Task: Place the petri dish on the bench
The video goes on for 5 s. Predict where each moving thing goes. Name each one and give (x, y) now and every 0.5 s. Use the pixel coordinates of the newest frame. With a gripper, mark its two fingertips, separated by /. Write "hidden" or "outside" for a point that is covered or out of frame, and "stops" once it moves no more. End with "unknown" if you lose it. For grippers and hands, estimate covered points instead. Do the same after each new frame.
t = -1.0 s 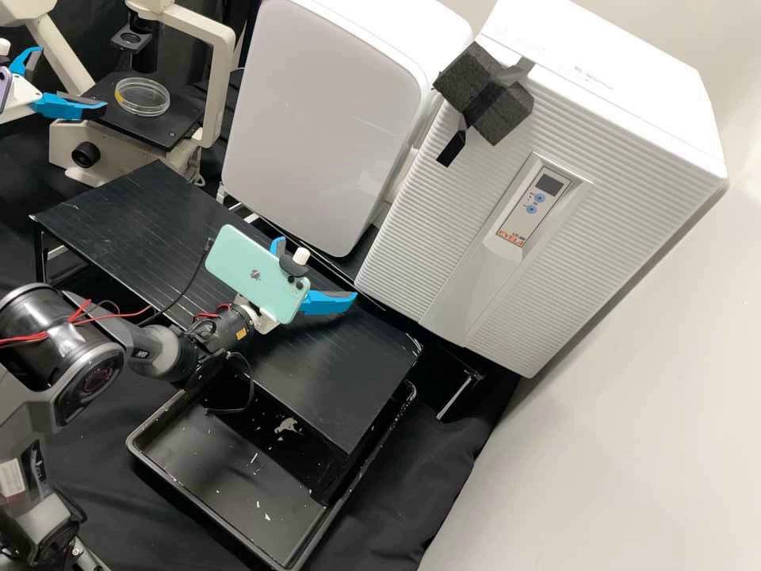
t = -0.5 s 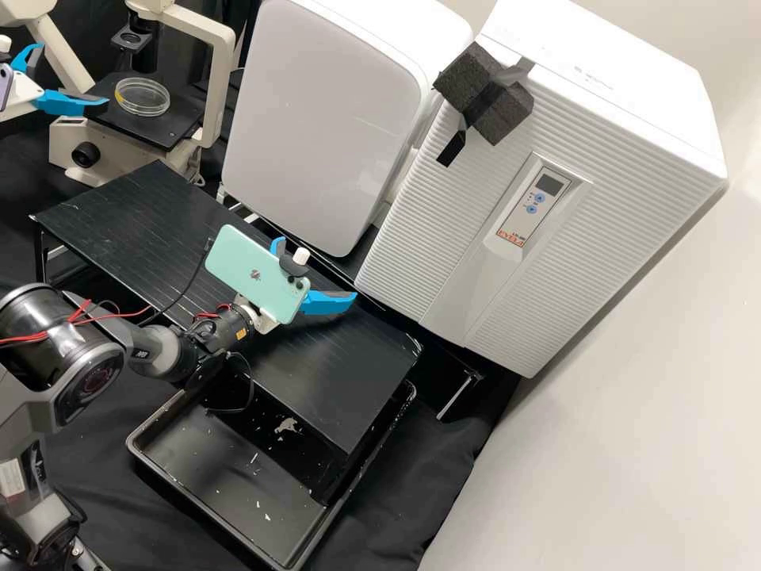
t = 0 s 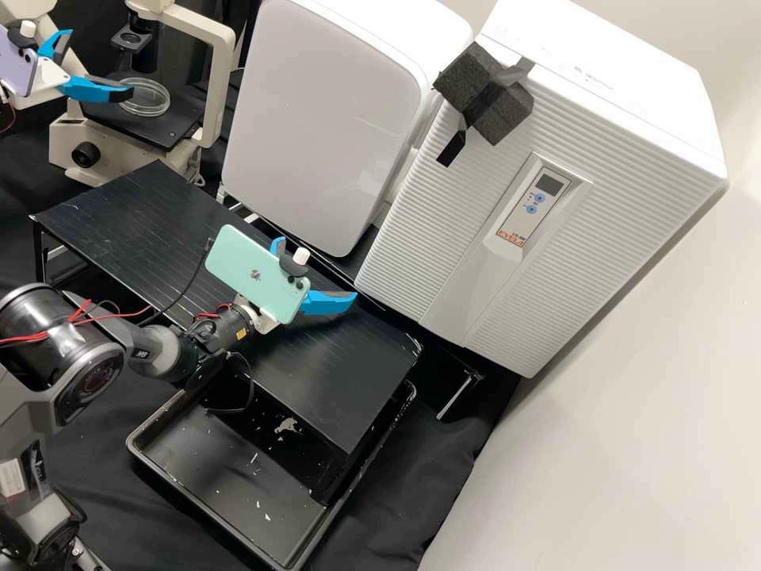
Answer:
clear petri dish: (143, 96) (143, 96) (143, 96) (143, 96) (143, 96) (143, 96) (143, 96) (141, 98) (134, 94) (137, 95) (163, 135)
left gripper: (133, 88)/(71, 32) (149, 102)/(90, 49) (163, 115)/(108, 64) (167, 114)/(113, 65) (170, 113)/(116, 65) (170, 112)/(121, 68) (168, 110)/(127, 71) (165, 111)/(126, 73) (157, 107)/(120, 69) (158, 108)/(124, 69) (179, 152)/(159, 105)

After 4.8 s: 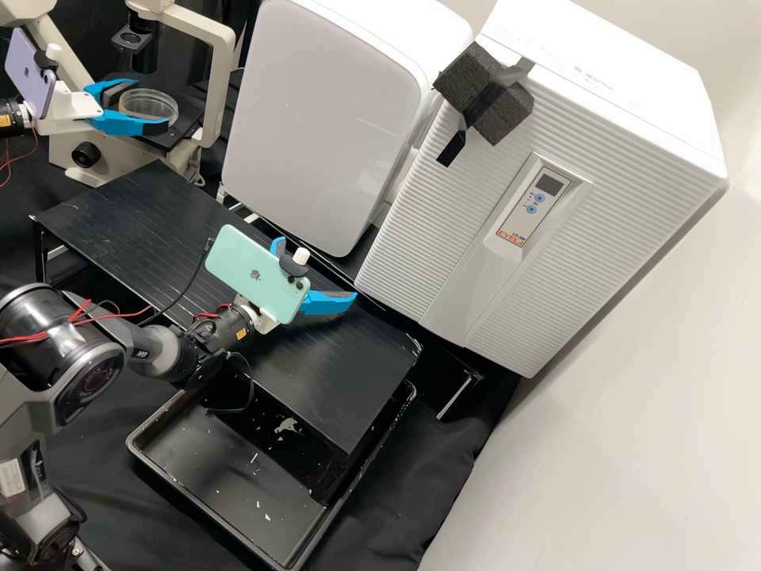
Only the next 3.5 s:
clear petri dish: (149, 108) (185, 175) (202, 225) (216, 258) (221, 266) stops
left gripper: (169, 121)/(138, 81) (195, 197)/(190, 142) (208, 251)/(217, 197) (220, 283)/(235, 228) (226, 291)/(241, 237) (204, 280)/(223, 217) (181, 269)/(204, 197) (168, 263)/(193, 186)

